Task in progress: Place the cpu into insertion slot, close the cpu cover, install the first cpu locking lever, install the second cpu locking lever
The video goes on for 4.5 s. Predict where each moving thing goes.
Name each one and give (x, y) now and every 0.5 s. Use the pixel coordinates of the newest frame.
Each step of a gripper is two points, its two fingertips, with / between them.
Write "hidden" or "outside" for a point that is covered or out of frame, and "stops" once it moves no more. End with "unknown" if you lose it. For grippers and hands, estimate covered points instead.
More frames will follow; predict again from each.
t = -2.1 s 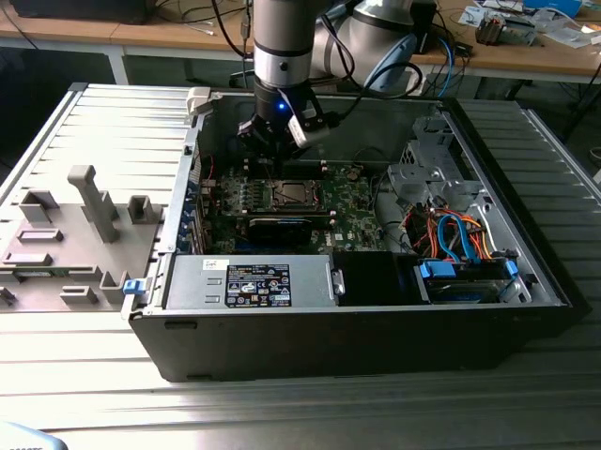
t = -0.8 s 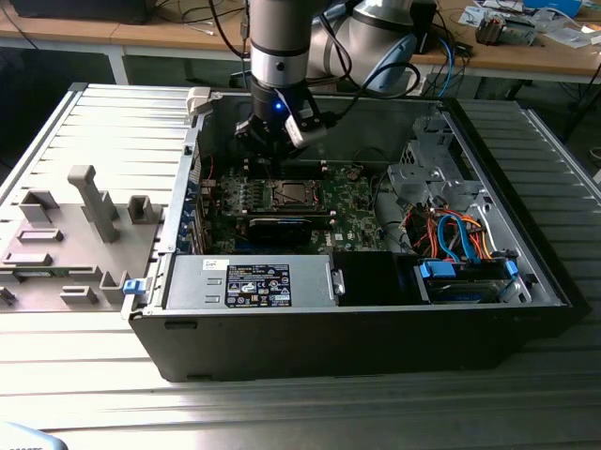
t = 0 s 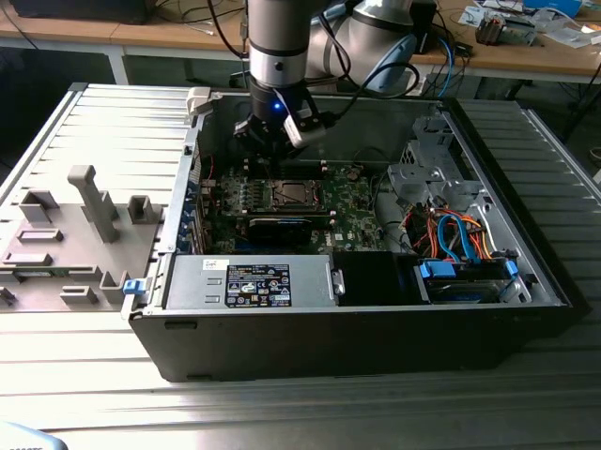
gripper: (274, 175)/(274, 175) (273, 175)/(272, 175) (269, 175)/(269, 175) (263, 175)/(263, 175) (259, 174)/(259, 174) (257, 172)/(257, 172) (256, 170)/(256, 170) (255, 167)/(255, 167) (255, 164)/(255, 164) (255, 160)/(255, 160)

